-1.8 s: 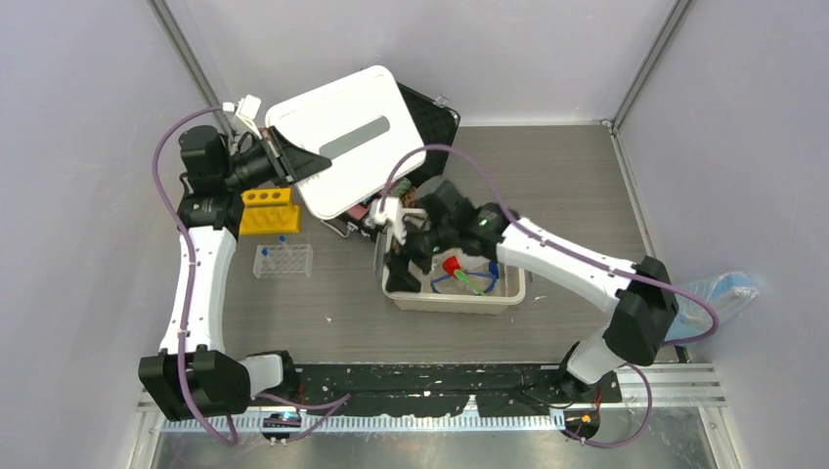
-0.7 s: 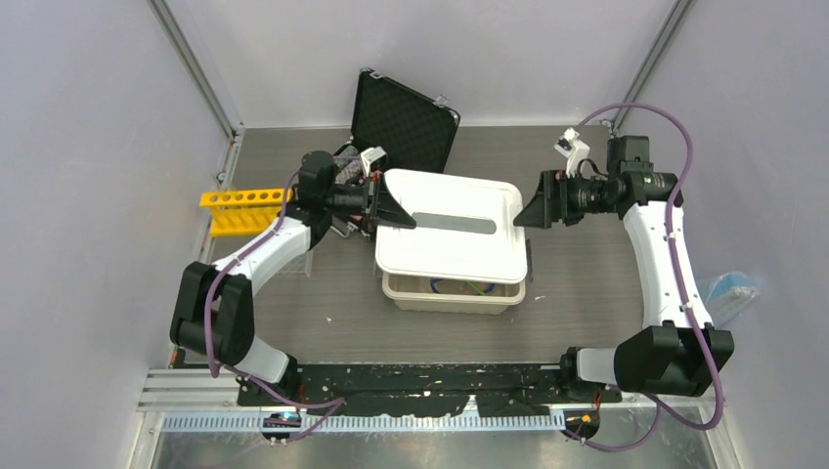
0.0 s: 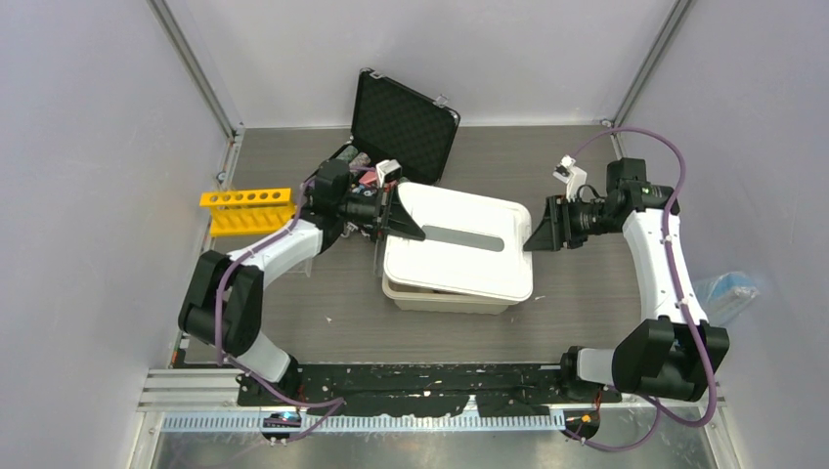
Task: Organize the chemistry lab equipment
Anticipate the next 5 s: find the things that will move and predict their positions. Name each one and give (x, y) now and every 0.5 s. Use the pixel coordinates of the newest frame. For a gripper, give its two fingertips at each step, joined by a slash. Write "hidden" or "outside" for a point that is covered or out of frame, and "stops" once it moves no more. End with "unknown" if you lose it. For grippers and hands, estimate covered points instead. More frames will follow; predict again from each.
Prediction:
white lid with grey stripe: (459, 242) (452, 244) (446, 245) stops
robot's left gripper: (425, 238)/(425, 236) (423, 243)/(425, 241) (407, 239)/(421, 233) (371, 228)/(402, 230) (355, 237)/(388, 241) (358, 251)/(385, 248) (374, 250)/(382, 247) (367, 250)/(387, 247) (370, 246)/(389, 243) stops
robot's right gripper: (525, 247)/(536, 244) (526, 253)/(530, 252) (524, 252)/(528, 252) (523, 251)/(527, 250) (515, 253)/(519, 252) (508, 253)/(512, 251) (509, 240)/(513, 239) (508, 238)/(512, 235) (505, 239)/(510, 234) (462, 247)/(468, 230) (452, 249)/(456, 239)

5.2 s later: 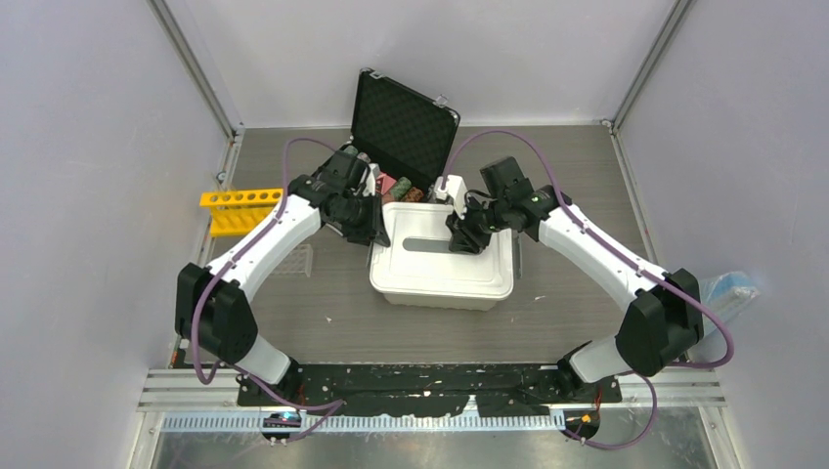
robot's left gripper: (379, 244)/(387, 244) (376, 239)/(384, 240) (375, 239)/(385, 240) (376, 238)/(385, 239) (349, 224)/(381, 221) (364, 236)/(387, 228) (371, 249)/(392, 238) (385, 258)/(400, 246) (385, 253)/(392, 247) stops
robot's right gripper: (451, 249)/(454, 240) (448, 252)/(451, 244) (448, 252)/(450, 245) (448, 252)/(450, 245) (448, 253)/(451, 243) (477, 230)/(497, 207) (505, 251)/(530, 250) (504, 252)/(515, 255) (506, 252)/(517, 253) (502, 252)/(518, 251) (498, 254)/(519, 255)

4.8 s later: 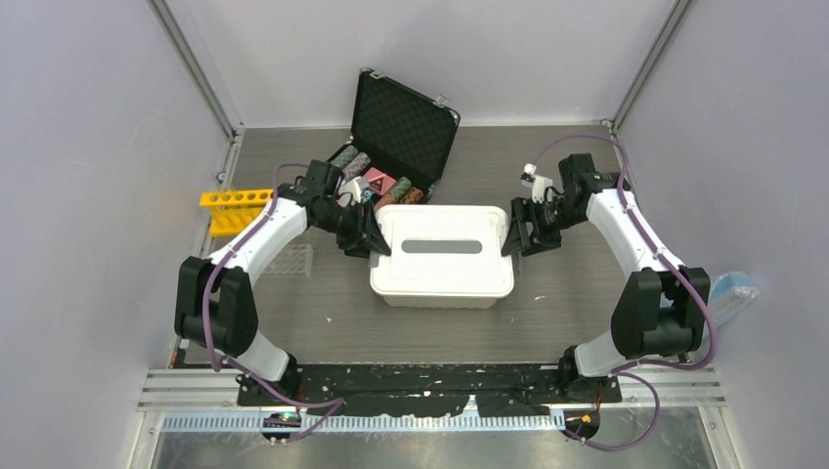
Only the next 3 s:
robot's left gripper: (381, 257)/(390, 253) (382, 257)/(391, 253) (383, 257)/(393, 253) (384, 257)/(394, 253) (388, 249)/(402, 244) (360, 215)/(389, 211) (268, 137)/(304, 138)
robot's right gripper: (500, 253)/(519, 254) (498, 248)/(516, 252) (500, 250)/(507, 252) (499, 249)/(510, 252) (501, 236)/(524, 237) (513, 191)/(541, 188) (569, 125)/(604, 123)

